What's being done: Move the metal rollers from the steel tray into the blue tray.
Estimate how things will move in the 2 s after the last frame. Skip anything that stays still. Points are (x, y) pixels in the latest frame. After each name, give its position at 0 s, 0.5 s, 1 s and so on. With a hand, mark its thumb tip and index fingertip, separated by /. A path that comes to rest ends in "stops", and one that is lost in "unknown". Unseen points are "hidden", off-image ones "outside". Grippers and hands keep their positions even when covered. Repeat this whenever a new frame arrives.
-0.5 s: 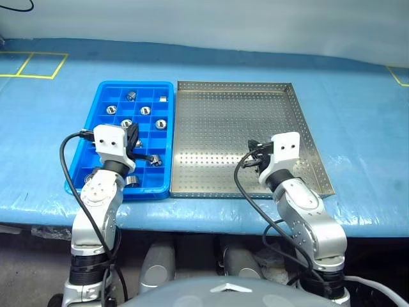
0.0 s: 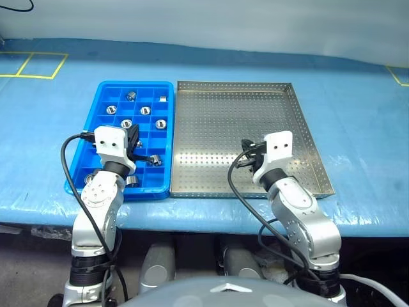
left robot hand: (153, 159)/(137, 127) (154, 159)/(137, 127) (156, 159)/(139, 125) (159, 157)/(143, 122) (161, 154)/(145, 119)

